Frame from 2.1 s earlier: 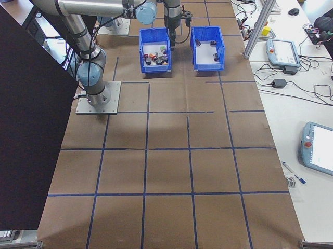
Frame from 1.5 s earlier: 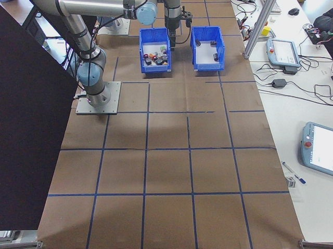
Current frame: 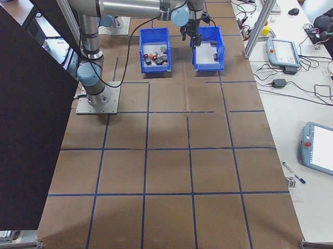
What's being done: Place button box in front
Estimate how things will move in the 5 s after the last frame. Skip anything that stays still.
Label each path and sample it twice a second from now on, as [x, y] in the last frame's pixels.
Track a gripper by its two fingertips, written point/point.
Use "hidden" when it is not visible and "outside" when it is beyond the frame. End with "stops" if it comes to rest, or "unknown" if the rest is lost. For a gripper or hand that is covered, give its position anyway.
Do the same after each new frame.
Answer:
blue bin with colored buttons: [156, 50] [156, 50] [156, 50] [156, 50] [156, 50] [160, 46] [165, 41] [176, 39] [192, 39] [207, 40] [206, 46]
blue bin with black parts: [208, 49] [208, 49] [208, 49] [208, 49] [208, 49] [213, 50] [219, 53] [219, 60] [212, 72] [206, 84] [193, 84]
left gripper: outside outside [128, 27]/[142, 27] [133, 34]/[144, 34] [137, 42]/[146, 41] [143, 39]/[150, 39] [148, 34]/[153, 34] [159, 32]/[163, 32] [174, 32]/[178, 32] [189, 32]/[192, 32] [190, 37]/[193, 37]
right gripper: [184, 41]/[194, 49] [188, 36]/[201, 40] [192, 32]/[207, 32] [193, 37]/[203, 37] [194, 42]/[199, 42] [199, 43]/[203, 43] [205, 43]/[208, 43] [203, 49]/[207, 49] [197, 61]/[200, 61] [190, 72]/[193, 72] [176, 73]/[179, 73]

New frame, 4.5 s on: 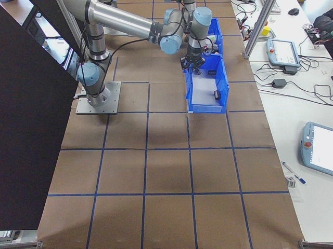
blue bin with colored buttons: [207, 40] [206, 46] [205, 50] stops
blue bin with black parts: [206, 84] [194, 84] [184, 85] [180, 86] [174, 85] [168, 83] [164, 73] [160, 63] [161, 59] stops
left gripper: [189, 32]/[192, 32] [189, 37]/[193, 37] [188, 36]/[194, 36] [183, 23]/[196, 23] outside outside outside outside outside outside outside
right gripper: [190, 72]/[194, 72] [177, 73]/[180, 73] [166, 74]/[169, 74] [161, 75]/[165, 75] [156, 74]/[160, 74] [151, 71]/[154, 71] [147, 62]/[150, 62] [143, 53]/[147, 53] [144, 50]/[148, 50] [145, 47]/[148, 47] [144, 47]/[150, 46]

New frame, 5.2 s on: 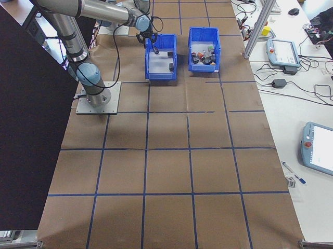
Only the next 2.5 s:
right gripper: [144, 47]/[151, 46] [154, 44]/[162, 47] [164, 42]/[173, 47] [173, 40]/[182, 47] [177, 40]/[179, 47] [177, 40]/[177, 48]

